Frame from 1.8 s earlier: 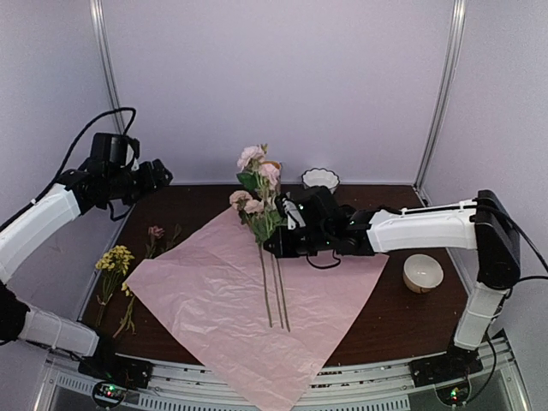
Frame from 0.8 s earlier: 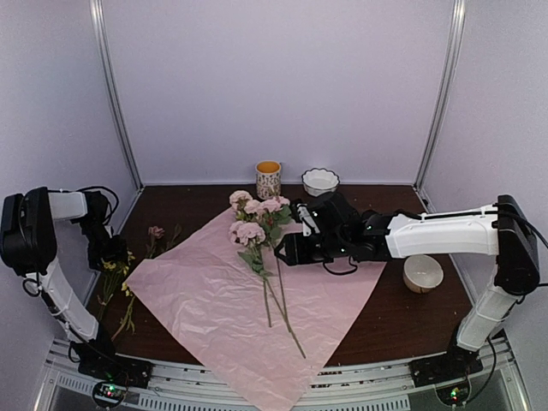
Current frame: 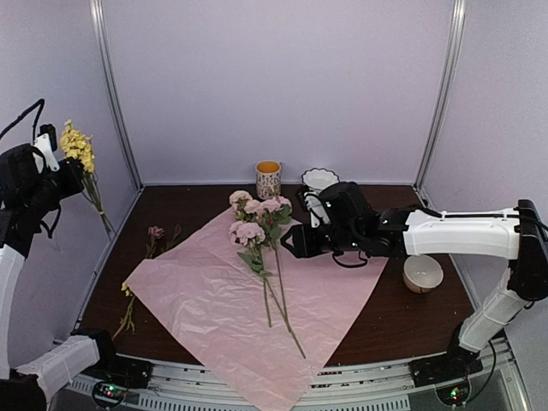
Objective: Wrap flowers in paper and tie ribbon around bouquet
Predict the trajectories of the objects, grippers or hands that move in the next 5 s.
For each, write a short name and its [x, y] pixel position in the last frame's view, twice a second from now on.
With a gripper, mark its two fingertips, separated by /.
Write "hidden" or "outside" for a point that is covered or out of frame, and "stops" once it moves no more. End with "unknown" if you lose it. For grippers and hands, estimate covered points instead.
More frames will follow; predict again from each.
yellow flower bunch: [86, 168] [203, 144] [235, 149] [265, 187] [274, 234] [278, 255] stops
dusty pink rose stem with yellow sprig: [146, 270] [146, 270] [146, 270] [146, 270] [146, 270] [146, 270] [137, 265] [148, 236] [181, 191] [215, 152] [245, 151]
robot's left gripper: [84, 165]/[85, 164] [203, 140]/[203, 140] [232, 146]/[234, 146] [153, 173]/[182, 169] [124, 232]/[147, 231] [143, 244]/[157, 243] [149, 244]/[149, 244] [81, 134]/[81, 134] [157, 97]/[157, 97] [214, 103]/[214, 103] [236, 98]/[236, 98]
robot's right gripper: [282, 241]/[298, 238] [220, 194]/[245, 182] [235, 190]/[236, 190] [266, 250]/[269, 251] [275, 248]/[301, 249] [285, 246]/[312, 244] [294, 248]/[323, 242] [296, 243]/[324, 237] [272, 237]/[296, 227] [238, 209]/[257, 195] [217, 217]/[231, 205]

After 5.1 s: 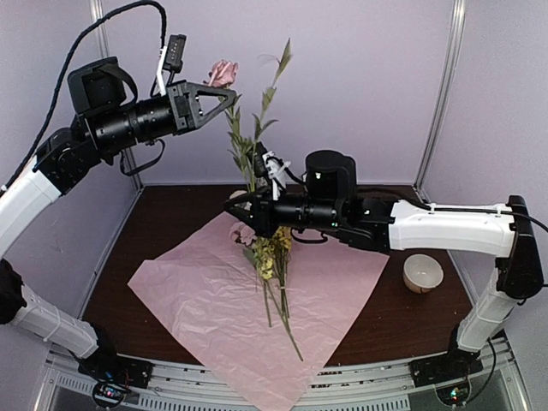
yellow flower bunch: [279, 255] [279, 255] [279, 255] [280, 256] [297, 259] stops
dusty pink rose stem with yellow sprig: [253, 150] [249, 208] [246, 252] [242, 264] stops
robot's left gripper: [235, 97]/[235, 97] [176, 159]/[207, 153] [164, 205]/[197, 206] [155, 231]/[187, 235] [145, 266]/[171, 270] [212, 295]/[226, 331] [223, 325]/[220, 361] [233, 347]/[219, 379] [239, 346]/[226, 372] [234, 356]/[234, 356] [235, 346]/[235, 346]
robot's right gripper: [225, 206]/[226, 205] [236, 233]/[236, 233] [248, 259]/[265, 258] [280, 253]/[300, 249] [328, 305]/[348, 293] [357, 304]/[382, 301] [350, 283]/[369, 286] [352, 272]/[352, 272] [348, 265]/[362, 267] [337, 281]/[350, 272] [332, 377]/[327, 346]

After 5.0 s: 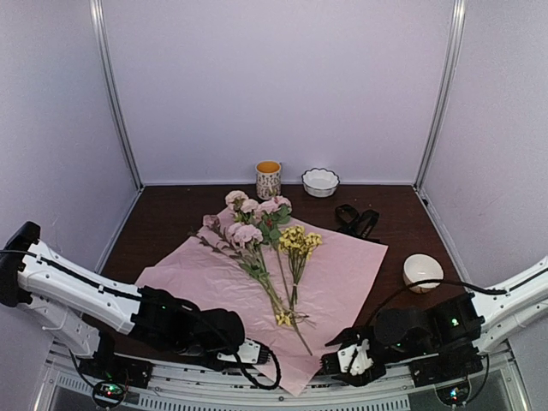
robot's left gripper: [235, 346]/[235, 346] [234, 348]/[234, 348] [234, 307]/[232, 346] [235, 262]/[246, 276] [240, 271]/[250, 286] [224, 260]/[240, 279] [228, 316]/[239, 335] [226, 326]/[234, 338] [232, 331]/[232, 331] [230, 327]/[230, 327] [208, 345]/[217, 355]
robot's right gripper: [332, 377]/[327, 346] [312, 365]/[312, 364] [310, 364]/[310, 364] [294, 352]/[294, 352] [285, 328]/[285, 327] [283, 327]/[284, 326] [279, 325]/[280, 324] [283, 323]/[283, 323] [288, 329]/[292, 322] [299, 343]/[300, 342] [304, 345]/[304, 345]

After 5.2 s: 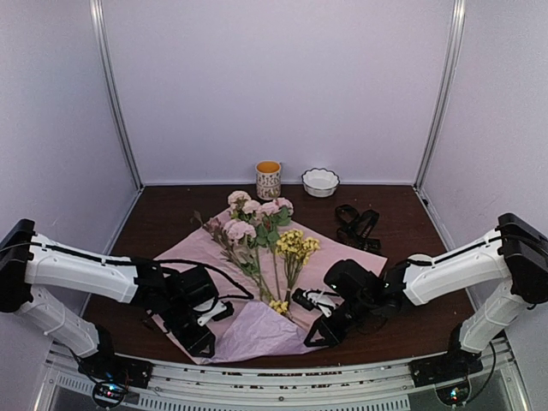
robot's left gripper: [203, 346]/[212, 356] [206, 338]/[218, 352] [212, 354]/[219, 364] [219, 360]/[219, 360] [221, 358]/[221, 358] [221, 358]/[221, 358] [217, 348]/[223, 359] [228, 335]/[235, 346] [237, 336]/[237, 336] [234, 336]/[234, 336] [232, 338]/[232, 338]
robot's right gripper: [306, 344]/[306, 344] [310, 343]/[310, 343] [310, 341]/[310, 341] [313, 336]/[313, 336] [316, 339]/[320, 336] [325, 344]/[326, 344] [326, 344]/[326, 344] [325, 344]/[325, 344] [325, 343]/[326, 342] [298, 305]/[299, 305] [266, 343]/[266, 343]

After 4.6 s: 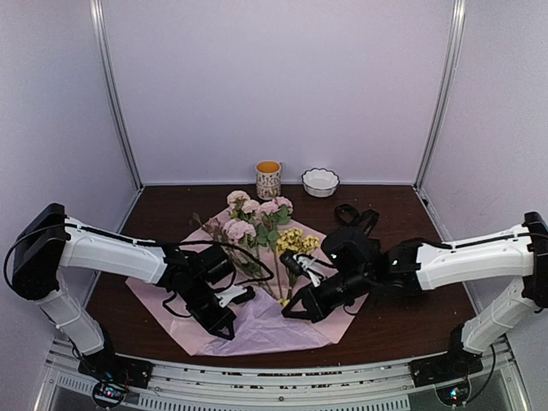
robot's left gripper: [232, 338]/[232, 338] [231, 337]/[233, 338] [187, 277]/[214, 283] [133, 301]/[159, 287] [140, 300]/[159, 281] [153, 305]/[165, 291] [151, 308]/[157, 301] [147, 320]/[160, 306] [186, 316]/[207, 312] [215, 338]/[226, 342] [216, 350]/[226, 354]
robot's right gripper: [284, 315]/[284, 315] [269, 344]/[269, 344] [271, 342]/[271, 342] [272, 342]/[272, 342] [265, 338]/[265, 338] [255, 337]/[255, 337] stops

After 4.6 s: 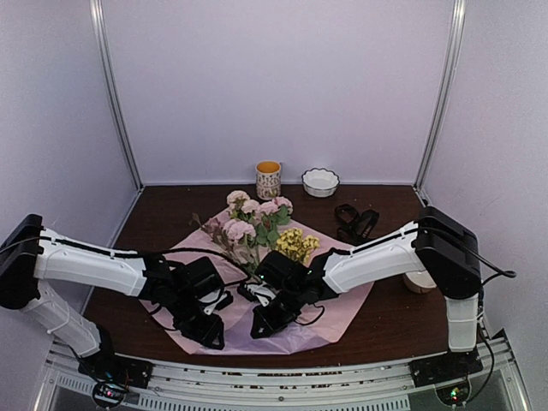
robot's left gripper: [211, 343]/[223, 348] [216, 350]/[226, 354] [195, 322]/[212, 329] [171, 328]/[191, 328] [198, 351]/[222, 347] [204, 365]/[228, 356] [207, 371]/[231, 360] [198, 360]/[215, 352] [205, 361]/[228, 351] [219, 359]/[222, 358] [185, 341]/[200, 332]
robot's right gripper: [254, 335]/[254, 335] [255, 334]/[255, 334] [257, 333]/[257, 333] [253, 337]/[253, 337] [256, 340]/[256, 340] [255, 342]/[255, 342] [255, 343]/[255, 343] [256, 344]/[257, 344] [258, 344]/[258, 344] [258, 345]/[258, 345] [259, 349]/[259, 349]

